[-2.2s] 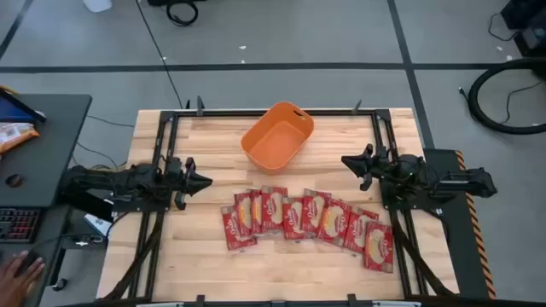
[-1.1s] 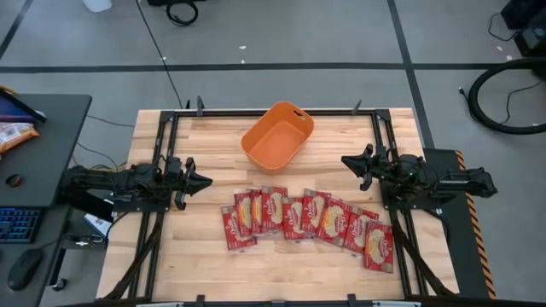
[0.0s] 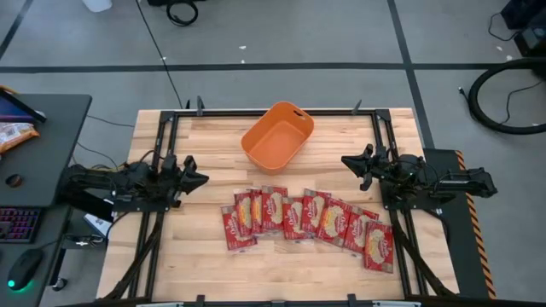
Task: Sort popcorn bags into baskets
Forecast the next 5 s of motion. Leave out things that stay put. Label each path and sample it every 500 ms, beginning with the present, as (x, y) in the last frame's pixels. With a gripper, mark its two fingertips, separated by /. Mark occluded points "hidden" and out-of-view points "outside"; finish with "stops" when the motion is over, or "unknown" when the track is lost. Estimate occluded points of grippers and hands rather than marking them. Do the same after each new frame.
robot's left gripper: (209, 178)/(208, 180) (223, 191)/(222, 193) (226, 208)/(224, 218) (227, 216)/(223, 225) (233, 219)/(228, 225) (226, 220)/(219, 225) (227, 217)/(220, 221) (230, 220)/(223, 223) (232, 226)/(225, 228) (232, 229)/(230, 230) (214, 234)/(213, 235)

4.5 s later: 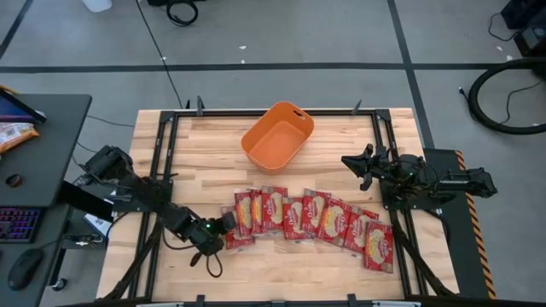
red popcorn bag: (237, 226) (241, 224) (248, 215) (269, 181) (289, 148) (290, 131) (285, 134) (278, 141) (277, 143) stops
robot's left gripper: (232, 229)/(230, 230) (214, 234)/(213, 235) (243, 224)/(243, 225) (281, 178)/(281, 178) (286, 152)/(287, 152) (289, 134)/(290, 134) (277, 138)/(277, 139) (274, 136)/(275, 137) (283, 136)/(288, 141) (292, 185)/(290, 193) (266, 203)/(261, 209)

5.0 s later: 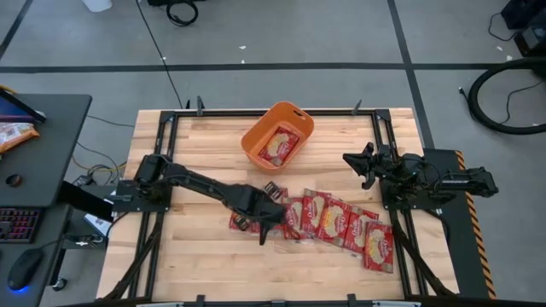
red popcorn bag: (262, 211) (262, 211) (262, 211) (262, 211) (262, 211) (261, 211) (258, 216) (273, 197) (285, 155) (282, 138) (277, 140)
robot's left gripper: (266, 203)/(261, 209) (256, 201)/(250, 205) (249, 203)/(243, 208) (243, 201)/(238, 206) (254, 204)/(248, 207) (258, 208)/(252, 210) (253, 213)/(253, 213) (257, 211)/(257, 211) (281, 155)/(281, 155) (274, 136)/(274, 137) (268, 134)/(269, 135)

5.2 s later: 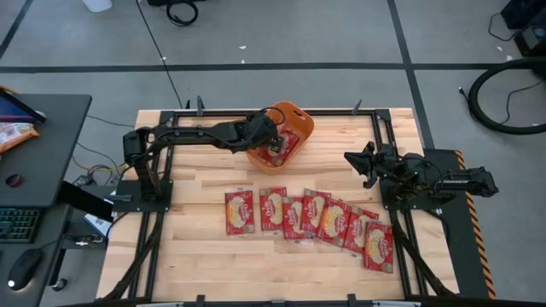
red popcorn bag: (296, 218) (296, 218) (296, 218) (296, 218) (296, 217) (296, 216) (291, 191) (282, 150) (279, 142) stops
robot's left gripper: (267, 133)/(270, 134) (287, 171)/(286, 178) (273, 202)/(267, 209) (291, 211)/(283, 218) (290, 211)/(283, 216) (285, 216)/(285, 216) (292, 166)/(293, 166) (274, 140)/(274, 140) (281, 142)/(284, 147) (286, 185)/(284, 193) (263, 208)/(258, 214)

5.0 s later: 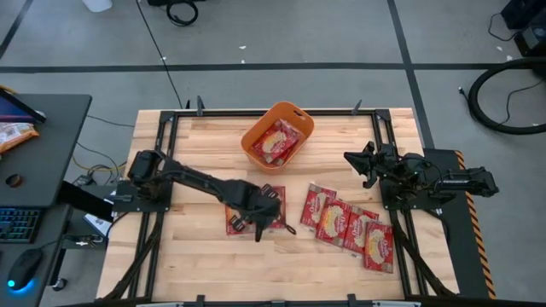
red popcorn bag: (272, 207) (273, 208) (274, 208) (276, 206) (284, 209) (279, 178) (274, 146) (271, 137) (270, 140) stops
robot's left gripper: (263, 208)/(258, 214) (262, 204)/(256, 207) (266, 204)/(260, 206) (264, 208)/(264, 208) (276, 206)/(276, 206) (293, 166)/(293, 166) (278, 139)/(278, 139) (265, 134)/(265, 134) (264, 132)/(265, 132) (283, 153)/(283, 154) (275, 194)/(274, 196)

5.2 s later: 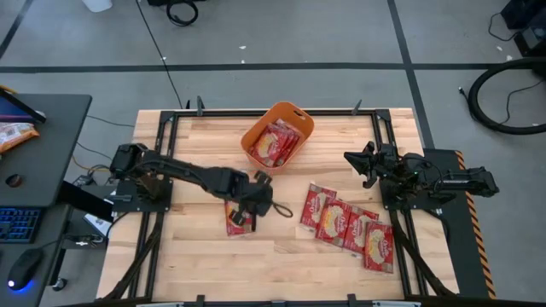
red popcorn bag: (240, 212) (240, 212) (240, 212) (240, 212) (245, 213) (260, 213) (272, 199) (269, 171) (266, 143) (265, 133) (264, 134)
robot's left gripper: (263, 199)/(260, 204) (243, 213)/(236, 220) (228, 207)/(220, 213) (232, 206)/(224, 211) (232, 213)/(231, 214) (245, 213)/(245, 213) (268, 196)/(268, 196) (287, 164)/(287, 164) (268, 142)/(268, 142) (260, 132)/(261, 132) (262, 130)/(265, 132)

